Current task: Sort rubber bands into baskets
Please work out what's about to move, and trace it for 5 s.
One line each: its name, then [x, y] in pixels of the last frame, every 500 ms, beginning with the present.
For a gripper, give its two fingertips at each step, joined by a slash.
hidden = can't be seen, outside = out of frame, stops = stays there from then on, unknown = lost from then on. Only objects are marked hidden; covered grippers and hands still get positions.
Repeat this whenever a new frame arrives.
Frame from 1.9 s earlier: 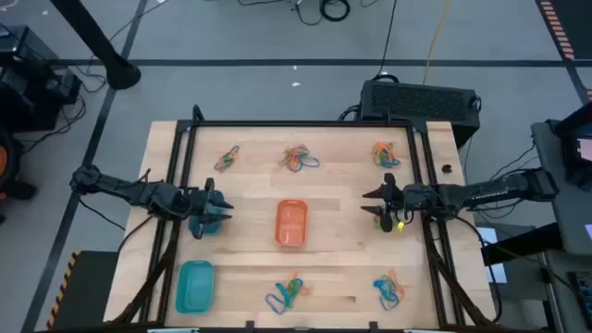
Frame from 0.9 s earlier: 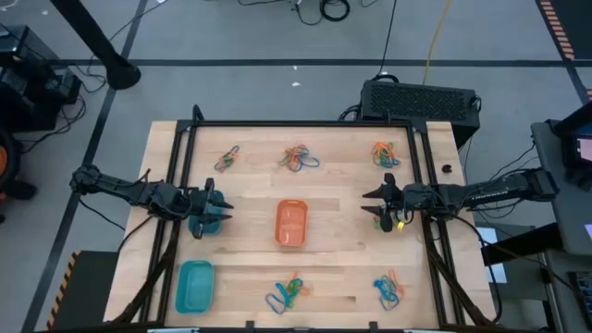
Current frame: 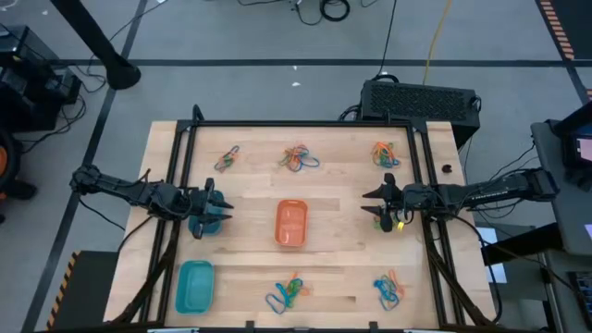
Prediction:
robot's left gripper: [234, 209]/[232, 218] [234, 209]/[232, 218] [234, 209]/[232, 218] [233, 212]/[231, 221] [228, 194]/[226, 203] [233, 179]/[233, 187] [252, 181]/[254, 189] [258, 184]/[260, 192] [260, 181]/[261, 189] [257, 186]/[259, 195] [248, 185]/[250, 193]
robot's right gripper: [361, 207]/[362, 197] [361, 207]/[362, 197] [361, 207]/[362, 197] [358, 203]/[359, 193] [357, 189]/[359, 178] [335, 189]/[338, 178] [319, 178]/[322, 167] [314, 172]/[316, 162] [307, 167]/[308, 158] [310, 172]/[312, 164] [314, 168]/[314, 168]

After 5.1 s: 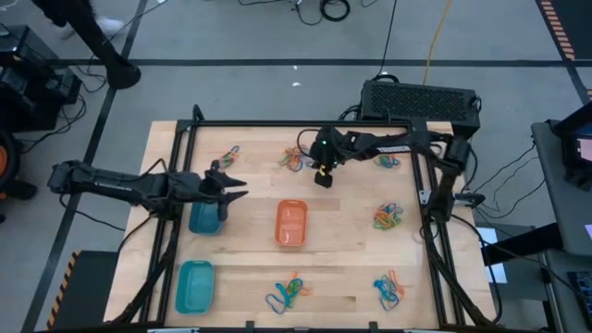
blue rubber band: [309, 163] [297, 193] [287, 219] [290, 224] [292, 228] stops
robot's left gripper: [247, 184]/[248, 192] [247, 189]/[248, 197] [247, 187]/[248, 196] [248, 190]/[247, 198] [250, 190]/[250, 200] [251, 194]/[250, 205] [256, 202]/[254, 213] [257, 200]/[255, 211] [261, 194]/[260, 205] stops
robot's right gripper: [313, 168]/[313, 168] [299, 200]/[299, 200] [286, 219]/[286, 219] [289, 222]/[289, 221] [291, 225]/[291, 219] [322, 233]/[322, 225] [360, 250]/[362, 242] [369, 275]/[371, 267] [375, 284]/[376, 276] stops

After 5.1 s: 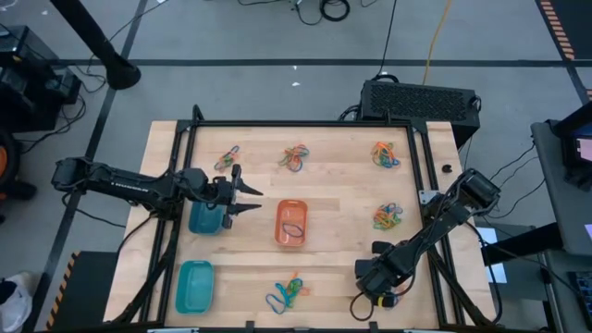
blue rubber band: hidden hidden hidden hidden [309, 230] [296, 219] [291, 218] stops
robot's right gripper: [378, 282]/[378, 276] [376, 280]/[376, 280] [380, 282]/[380, 282] [351, 273]/[351, 273] [311, 231]/[311, 231] [291, 211]/[291, 211] [286, 214]/[286, 214] [286, 215]/[287, 211] [301, 211]/[301, 206] [324, 174]/[326, 169] [372, 164]/[376, 161]

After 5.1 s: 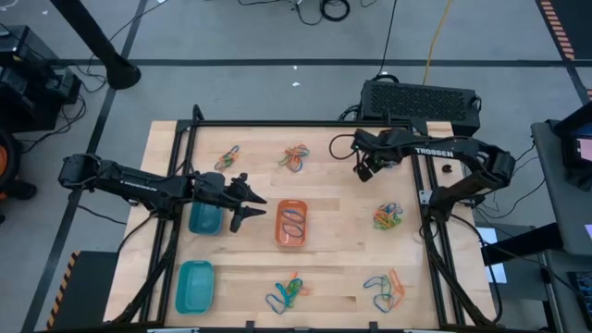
blue rubber band: hidden hidden hidden hidden hidden hidden [339, 166] [303, 194] [296, 207] [291, 218] [291, 222]
robot's left gripper: [267, 203]/[266, 212] [267, 203]/[266, 212] [267, 203]/[266, 212] [267, 203]/[266, 212] [267, 203]/[266, 212] [267, 203]/[266, 212] [267, 203]/[266, 212] [267, 197]/[267, 207] [264, 184]/[265, 194] [258, 177]/[261, 186] [256, 176]/[259, 185]
robot's right gripper: [374, 164]/[378, 162] [382, 167]/[387, 164] [384, 165]/[388, 162] [383, 167]/[387, 165] [385, 164]/[386, 164] [378, 161]/[378, 161] [334, 174]/[334, 174] [301, 203]/[301, 203] [292, 221]/[292, 221] [290, 225]/[290, 225] [290, 227]/[290, 223]

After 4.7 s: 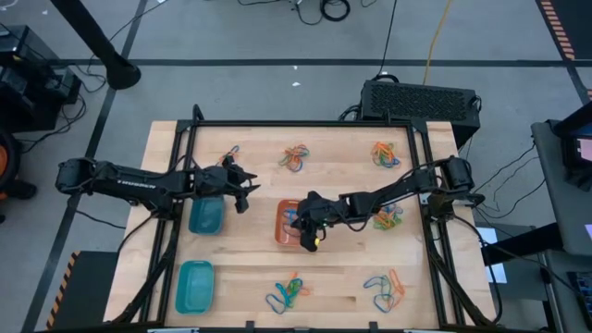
robot's left gripper: [257, 177]/[260, 186] [255, 177]/[259, 186] [236, 161]/[242, 168] [227, 163]/[233, 169] [233, 144]/[240, 149] [235, 146]/[241, 151] [237, 148]/[237, 149] [241, 134]/[241, 134] [235, 136]/[235, 136] [234, 150]/[234, 150] [235, 160]/[235, 160]
robot's right gripper: [291, 225]/[292, 225] [290, 227]/[290, 222] [290, 228]/[288, 222] [304, 225]/[302, 220] [303, 214]/[301, 209] [305, 214]/[303, 209] [305, 215]/[303, 210] [304, 215]/[302, 210] [301, 218]/[299, 213] stops

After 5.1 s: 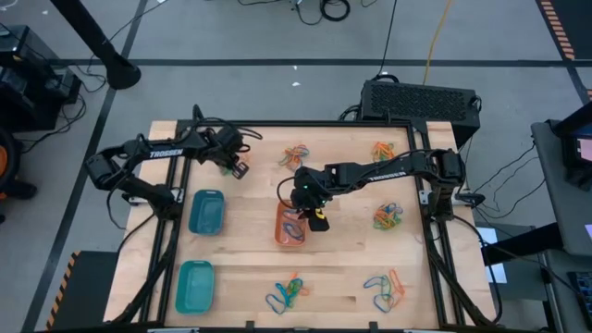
small tangle of colored rubber bands: [232, 165] [231, 164] [230, 160] [232, 164] [231, 163] [228, 160] hidden hidden hidden hidden [240, 184]
robot's left gripper: [237, 163]/[237, 163] [240, 160]/[240, 160] [236, 148]/[236, 148] [230, 157]/[230, 157] [230, 154]/[230, 154] [237, 142]/[237, 143] [238, 159]/[238, 159] [235, 166]/[235, 166] [239, 149]/[240, 150] [247, 171]/[247, 171] [247, 174]/[247, 174]

